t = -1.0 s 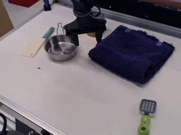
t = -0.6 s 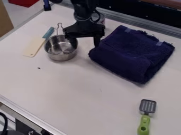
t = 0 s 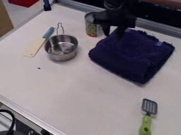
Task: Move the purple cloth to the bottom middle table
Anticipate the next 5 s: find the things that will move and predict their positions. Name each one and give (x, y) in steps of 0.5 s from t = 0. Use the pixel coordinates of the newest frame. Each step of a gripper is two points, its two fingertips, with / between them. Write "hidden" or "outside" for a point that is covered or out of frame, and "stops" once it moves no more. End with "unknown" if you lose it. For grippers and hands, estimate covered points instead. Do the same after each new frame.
purple cloth: (132, 54) (132, 54) (130, 56) (124, 63) (115, 70) (105, 78) (94, 87) (88, 92) (83, 95) (76, 99) (76, 99)
black robot gripper: (107, 36)/(119, 41) (131, 41)/(135, 42) (131, 48)/(134, 49) (125, 56)/(128, 57) (116, 62)/(119, 64) (105, 69)/(108, 71) (95, 77)/(98, 78) (88, 83)/(92, 84) (82, 87)/(86, 88) (75, 88)/(79, 90) (77, 82)/(81, 83)

